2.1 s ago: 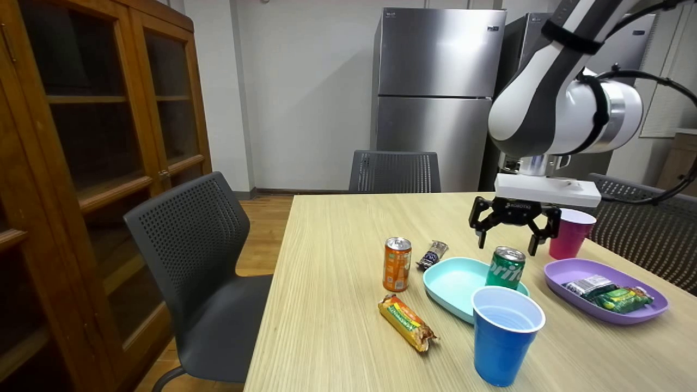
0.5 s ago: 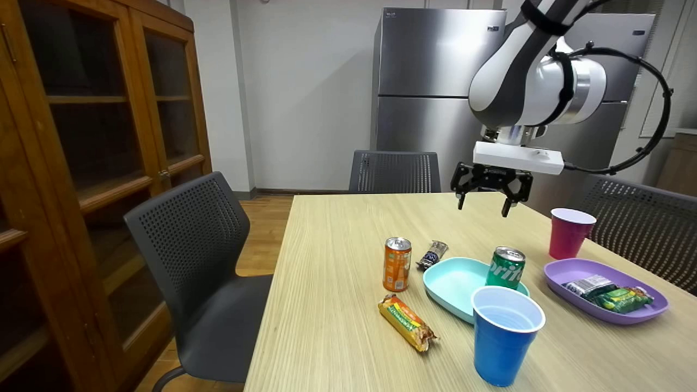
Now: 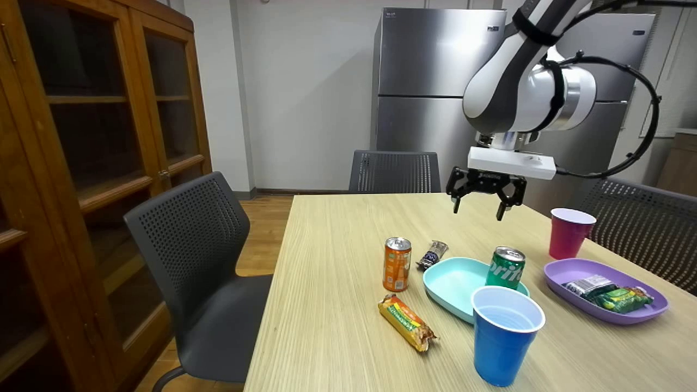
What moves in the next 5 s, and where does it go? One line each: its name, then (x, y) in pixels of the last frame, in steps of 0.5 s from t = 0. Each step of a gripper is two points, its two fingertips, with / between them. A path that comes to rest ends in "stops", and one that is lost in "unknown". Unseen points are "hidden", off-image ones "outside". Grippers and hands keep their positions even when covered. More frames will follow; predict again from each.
dark wrapped snack bar: (432, 256) (432, 256) (432, 256) (432, 256) (432, 256) (432, 256) (432, 256) (431, 256) (432, 251) (434, 239) (438, 223)
gripper: (496, 218)/(456, 213) (472, 226)/(435, 222) (460, 238)/(425, 234) (455, 244)/(421, 239) (453, 247)/(418, 242) (451, 250)/(417, 245) (448, 251)/(419, 247) (438, 253)/(428, 252) (436, 251)/(429, 250) (435, 227)/(435, 227) (437, 216)/(437, 216)

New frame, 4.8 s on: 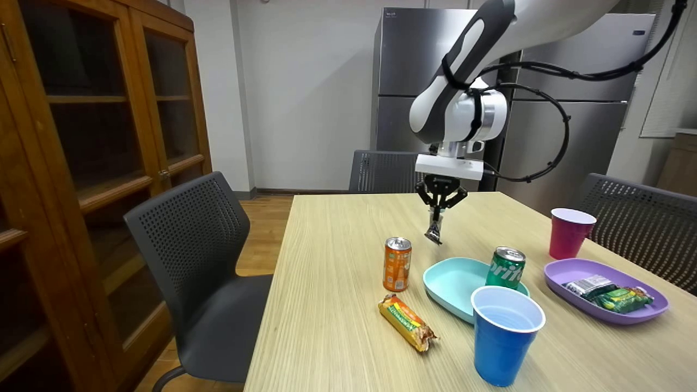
dark wrapped snack bar: (436, 226) (444, 221) (462, 223) (488, 224) (526, 227) (552, 237) (566, 250) (568, 257) (567, 263) (572, 269) (576, 273)
gripper: (436, 220)/(435, 220) (443, 213)/(443, 213) (462, 216)/(462, 216) (490, 215)/(490, 215) (532, 216)/(532, 216) (559, 225)/(559, 225) (570, 241)/(569, 241) (572, 250)/(571, 250) (572, 254)/(571, 254) (577, 253)/(561, 247) (576, 230)/(537, 218)

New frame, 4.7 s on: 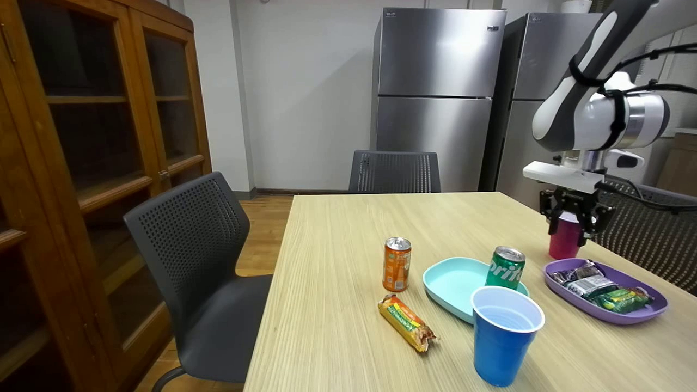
gripper: (580, 245)/(553, 235) (562, 218)/(521, 206) (522, 203)/(482, 193) (491, 201)/(451, 192) (491, 202)/(451, 192) (490, 202)/(450, 193) (451, 203)/(411, 196) (419, 221)/(379, 217) (418, 229)/(379, 228) (417, 237)/(378, 238) (415, 243)/(376, 245)

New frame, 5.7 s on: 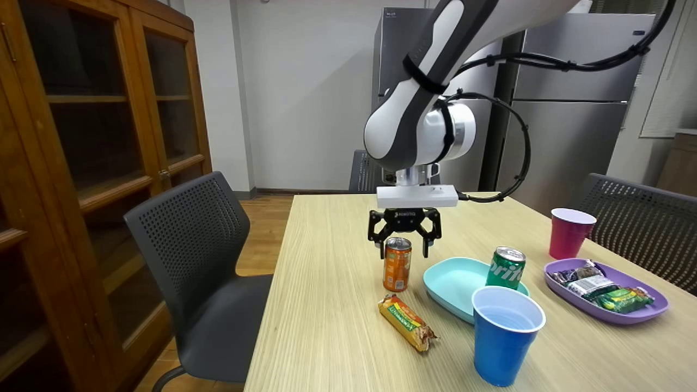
orange soda can: (396, 265) (400, 264) (403, 261) (411, 239) (424, 230) (435, 239) (442, 247) (447, 253) (449, 257) (449, 260) (450, 267)
gripper: (423, 255)/(384, 258) (419, 257)/(387, 259) (416, 255)/(391, 255) (426, 232)/(400, 229) (439, 225)/(413, 222) (451, 235)/(425, 231) (457, 244)/(430, 240) (464, 249)/(435, 246) (465, 254)/(436, 250) (464, 257)/(436, 252) (464, 262)/(436, 256)

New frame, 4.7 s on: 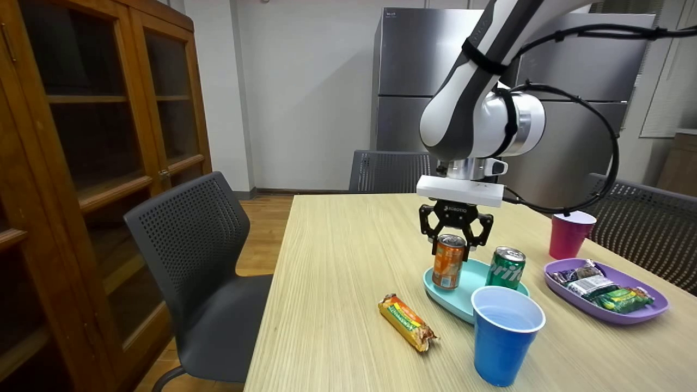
gripper: (464, 259)/(436, 254) (467, 260)/(432, 254) (465, 234)/(424, 226) (461, 215)/(421, 209) (445, 214)/(406, 212) (445, 214)/(407, 212) (435, 213)/(398, 214) (415, 213)/(377, 218) (417, 236)/(377, 244) (422, 266)/(382, 275) (423, 289)/(383, 299)

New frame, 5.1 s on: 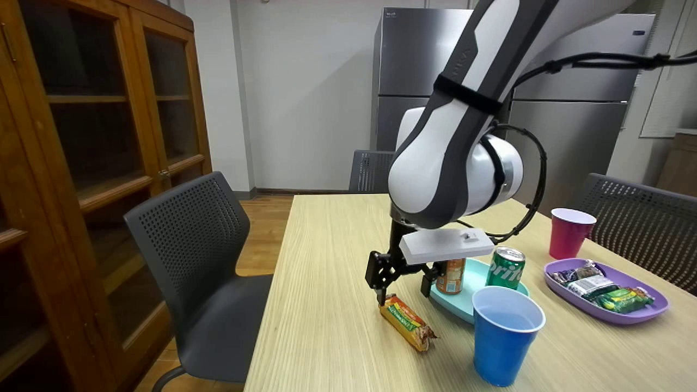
orange and yellow snack packet: (407, 323) (407, 323) (407, 323) (406, 324) (400, 312) (389, 274) (393, 226) (416, 192) (453, 178) (496, 173) (540, 180)
gripper: (422, 293)/(383, 303) (417, 302)/(378, 314) (417, 303)/(378, 316) (409, 310)/(387, 318) (405, 309)/(388, 315) (388, 265)/(371, 270) (394, 213)/(377, 216) (418, 183)/(401, 184) (453, 169)/(435, 169) (501, 167)/(483, 167) (546, 174)/(527, 174)

